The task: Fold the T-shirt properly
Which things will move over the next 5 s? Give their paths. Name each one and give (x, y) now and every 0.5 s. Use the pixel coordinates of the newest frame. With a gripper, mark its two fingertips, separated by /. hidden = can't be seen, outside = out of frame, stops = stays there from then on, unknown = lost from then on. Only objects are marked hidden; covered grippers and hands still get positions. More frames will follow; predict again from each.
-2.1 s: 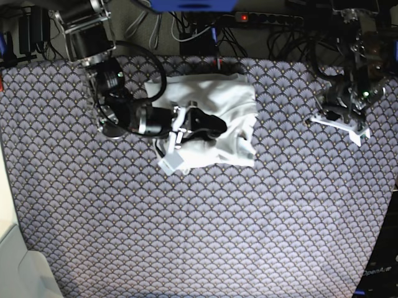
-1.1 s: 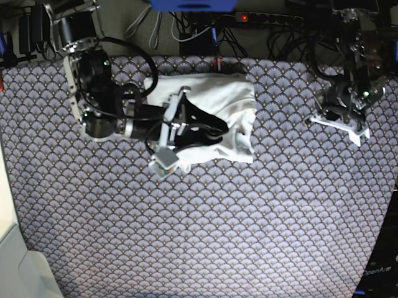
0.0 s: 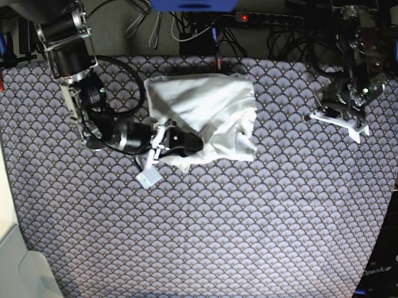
white T-shirt: (201, 117) (202, 118) (202, 118) (202, 118) (202, 118) (202, 120) (200, 127) (199, 128) (198, 126) (190, 118) (198, 132)
robot's left gripper: (319, 109)/(318, 109) (297, 108)/(295, 110) (294, 126)/(288, 140) (264, 122)/(250, 137) (255, 114)/(233, 122) (252, 108)/(229, 112) (248, 117)/(225, 119) (243, 121)/(221, 118) (235, 119)/(225, 119) (224, 111)/(217, 110) (234, 132)/(229, 132)
robot's right gripper: (200, 145)/(195, 148) (200, 143)/(194, 152) (159, 141)/(153, 149) (154, 141)/(148, 148) (151, 141)/(145, 148) (149, 142)/(142, 149) (146, 142)/(140, 149) stops

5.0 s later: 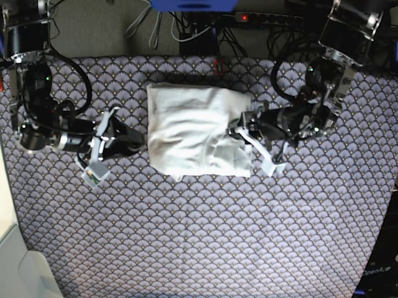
white T-shirt: (198, 132) (187, 140) (176, 148) (166, 156) (162, 166) (159, 167) (156, 168) (157, 168) (152, 164) (147, 161) (149, 170)
robot's left gripper: (234, 132)/(229, 132) (228, 142)/(223, 141) (209, 164)/(204, 161) (189, 189)/(186, 185) (164, 198)/(164, 194) (160, 191)/(161, 187) (154, 192)/(155, 189) (159, 193)/(160, 189) (157, 190)/(158, 186) (149, 212)/(147, 182) (163, 236)/(153, 206)
robot's right gripper: (143, 142)/(137, 149) (144, 141)/(138, 148) (128, 140)/(122, 147) (80, 154)/(73, 159) (58, 151)/(51, 155) (51, 148)/(44, 152) (52, 147)/(44, 151) (55, 146)/(48, 149) stops

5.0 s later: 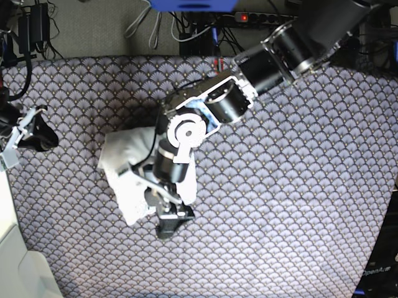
white T-shirt: (149, 170) (154, 162) (157, 160) (159, 158) (159, 158) (161, 157) (162, 156) stops
robot's left gripper: (163, 236)/(153, 206) (168, 208)/(164, 175) (168, 197)/(173, 162) (166, 198)/(171, 163) (167, 198)/(173, 163) (171, 198)/(176, 163) (163, 203)/(169, 167) (175, 225)/(174, 188) (259, 242)/(234, 209) (354, 177)/(322, 153) (397, 142)/(367, 121)
robot's right gripper: (57, 144)/(50, 148) (57, 144)/(50, 148) (62, 142)/(55, 146) (80, 140)/(72, 146) (120, 128)/(113, 135) (127, 142)/(120, 146) (142, 139)/(136, 142) (140, 135)/(134, 138) (130, 143)/(123, 148) (125, 150)/(117, 156) (142, 152)/(135, 156)

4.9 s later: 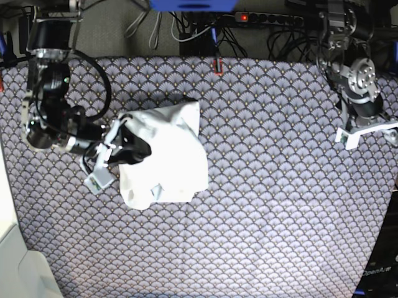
robot's left gripper: (396, 144)/(365, 124) (396, 147)/(365, 126) (389, 151)/(359, 130) (389, 151)/(359, 129) (390, 151)/(359, 130) (390, 149)/(359, 128) (390, 146)/(360, 124) (389, 147)/(358, 125) outside/(370, 103) (397, 74)/(363, 56) (366, 30)/(334, 9)
robot's right gripper: (148, 152)/(141, 157) (121, 141)/(115, 143) (131, 153)/(124, 159) (170, 130)/(164, 134) (165, 134)/(159, 139) (160, 176)/(154, 181) (146, 170)/(139, 174) (86, 181)/(78, 186) (22, 100)/(13, 103) (43, 39)/(34, 41) outside

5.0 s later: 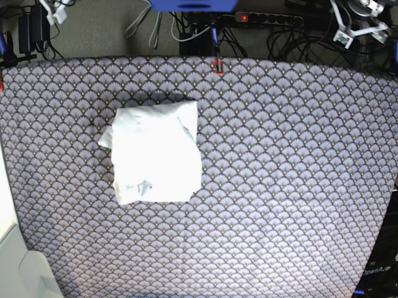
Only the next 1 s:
robot's left gripper: (366, 30)/(334, 9) (344, 1)/outside outside
robot's right gripper: outside outside (121, 0)/(117, 2)

